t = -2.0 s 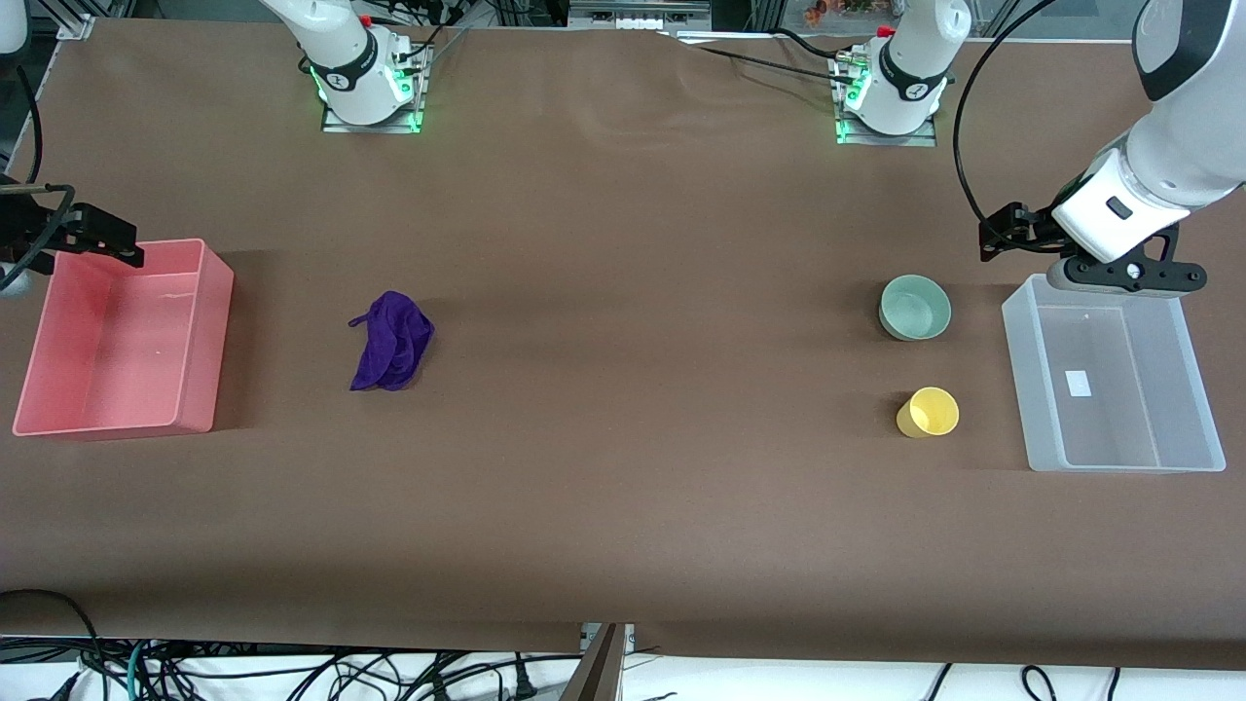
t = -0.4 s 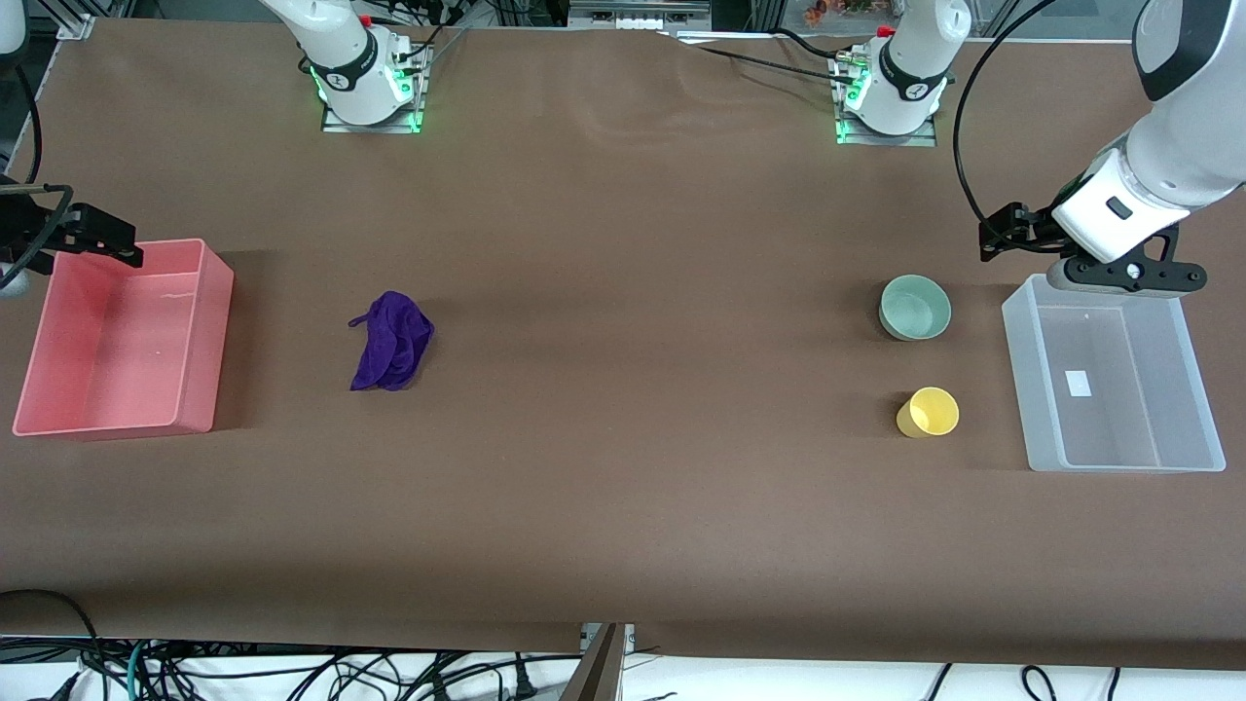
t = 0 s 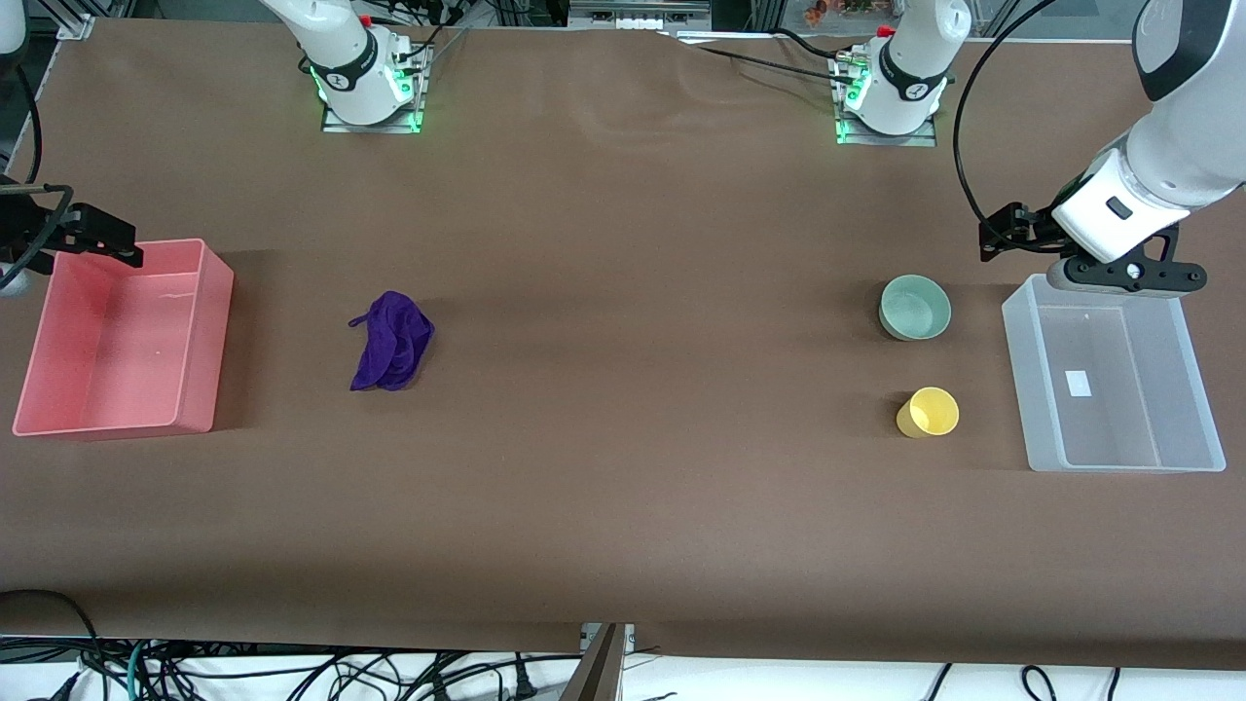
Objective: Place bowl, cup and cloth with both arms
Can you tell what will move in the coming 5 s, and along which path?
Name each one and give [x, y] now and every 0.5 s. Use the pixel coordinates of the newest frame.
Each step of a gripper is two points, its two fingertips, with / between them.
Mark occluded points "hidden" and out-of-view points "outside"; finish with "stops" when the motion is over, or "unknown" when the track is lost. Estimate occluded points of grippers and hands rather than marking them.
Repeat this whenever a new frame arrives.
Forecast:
purple cloth: [391, 341] [391, 341] [391, 341] [391, 341] [391, 341] [391, 341] [391, 341] [391, 341] [391, 342] [388, 344] [261, 313]
green bowl: [915, 308] [915, 308] [915, 308] [915, 308] [915, 308] [915, 308] [915, 308] [915, 308] [924, 305] [953, 298] [1035, 292]
robot's left gripper: [986, 254]/[1059, 260] [986, 254]/[1059, 260] [983, 249]/[1055, 255] [975, 270]/[1040, 272] [935, 303]/[991, 307] [925, 311]/[976, 318] [913, 315]/[958, 325] [930, 319]/[946, 325] [939, 322]/[940, 323] [979, 311]/[980, 312] [1064, 306]/[1066, 306]
robot's right gripper: [54, 267]/[137, 260] [55, 267]/[138, 260] [66, 272]/[147, 265] [103, 291]/[179, 282] [216, 332]/[278, 327] [300, 349]/[355, 352] [342, 362]/[393, 366] [362, 353]/[411, 357] [380, 347]/[412, 349] [381, 345]/[385, 345] [251, 312]/[256, 311]

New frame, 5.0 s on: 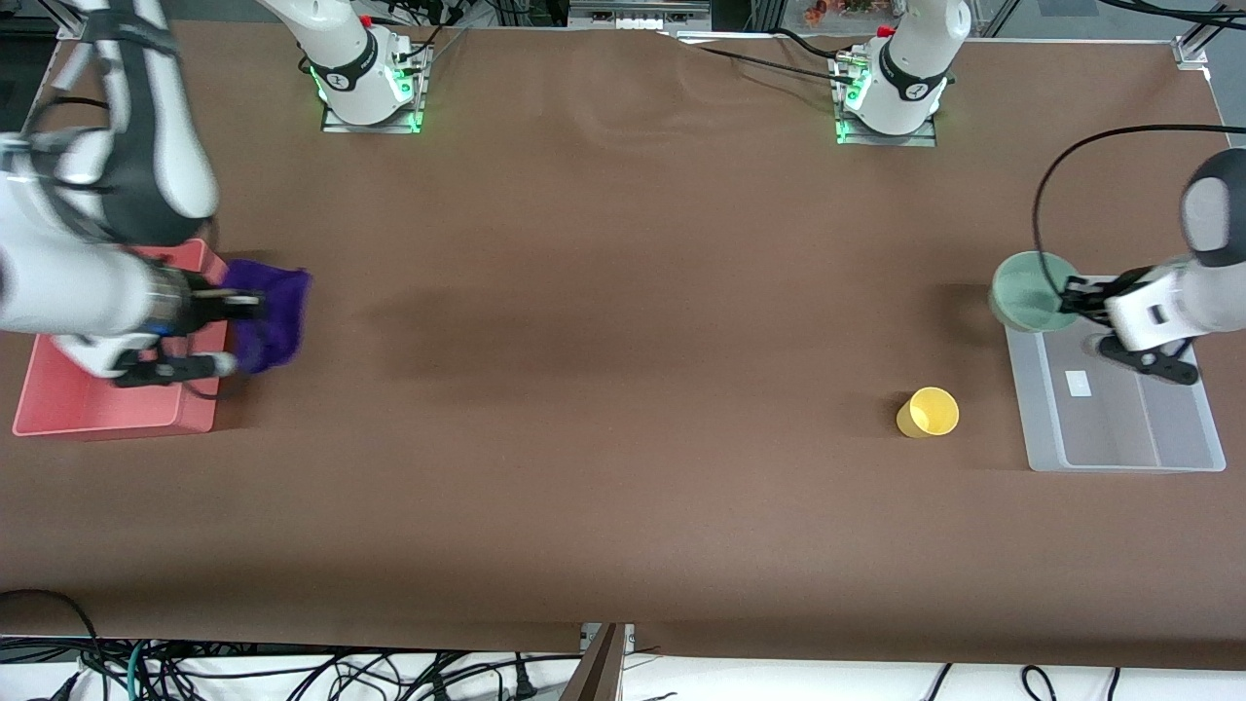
purple cloth: [263, 313] [124, 294] [131, 297] [139, 300] [148, 302] [160, 302] stops
green bowl: [1034, 292] [1103, 300] [1096, 321] [1089, 342] [1084, 354] [1084, 354] [1084, 354] hidden hidden hidden hidden
robot's left gripper: [1063, 306]/[1065, 307] [1127, 316]/[1129, 317] [1114, 354]/[1116, 355] [1109, 361]/[1118, 367] [1118, 353]/[1162, 376] [1100, 333]/[1158, 357] [973, 358]/[1035, 362] [950, 390]/[1006, 392] [932, 395]/[982, 394] [932, 403]/[962, 401] [943, 404]/[945, 404]
robot's right gripper: [254, 312]/[259, 312] [113, 291]/[117, 289] [105, 289]/[110, 288] [121, 296]/[125, 295] [145, 300]/[149, 299] [141, 305]/[163, 297] [54, 325]/[109, 306] [5, 301]/[74, 280] [109, 281]/[185, 270] [102, 274]/[186, 260] [53, 231]/[140, 222]

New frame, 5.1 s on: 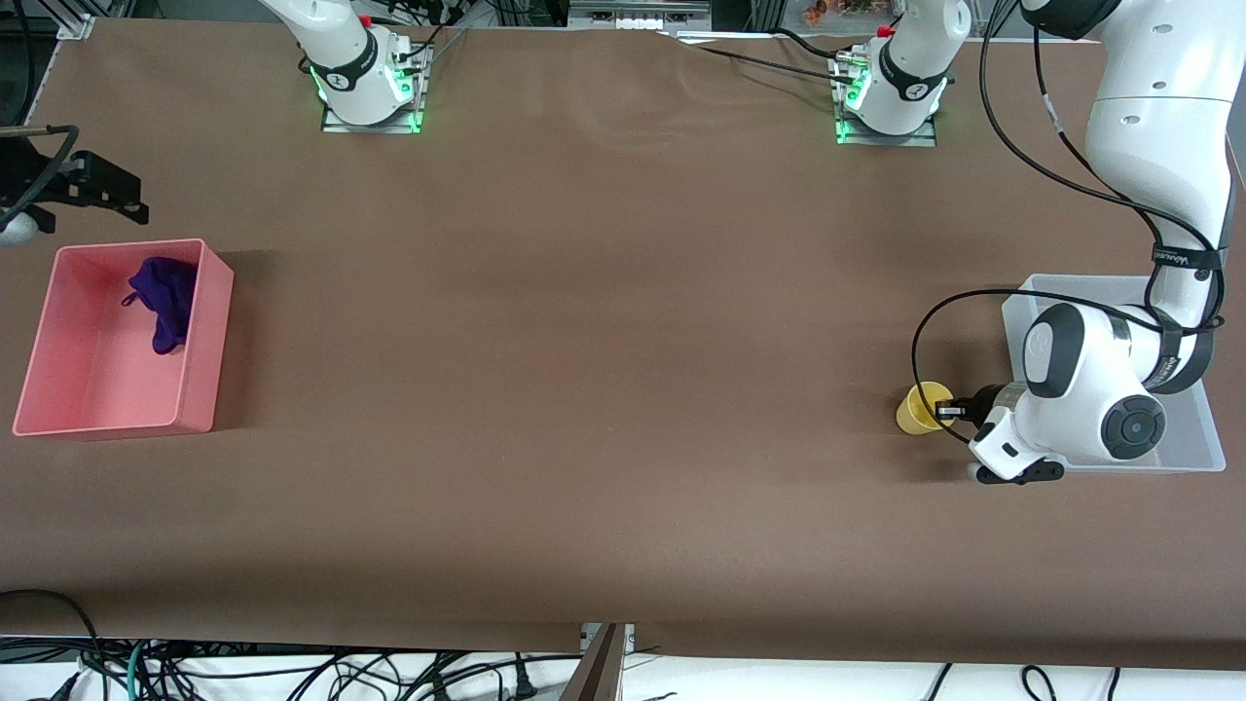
yellow cup: [927, 407] [976, 370] [1084, 332] [1102, 335] [1086, 337] stops
robot's left gripper: [943, 404]/[945, 404] [988, 371]/[990, 371] [1115, 328]/[1118, 328] [1120, 338]/[1123, 338] [1104, 335]/[1107, 335] [1101, 337]/[1139, 340] [1104, 319]/[1172, 333] [1050, 286]/[1126, 303] [1030, 282]/[1104, 295] [1015, 257]/[1089, 259] [1014, 271]/[1088, 271]
robot's right gripper: [56, 225]/[142, 217] [73, 209]/[156, 205] [76, 214]/[157, 212] stops

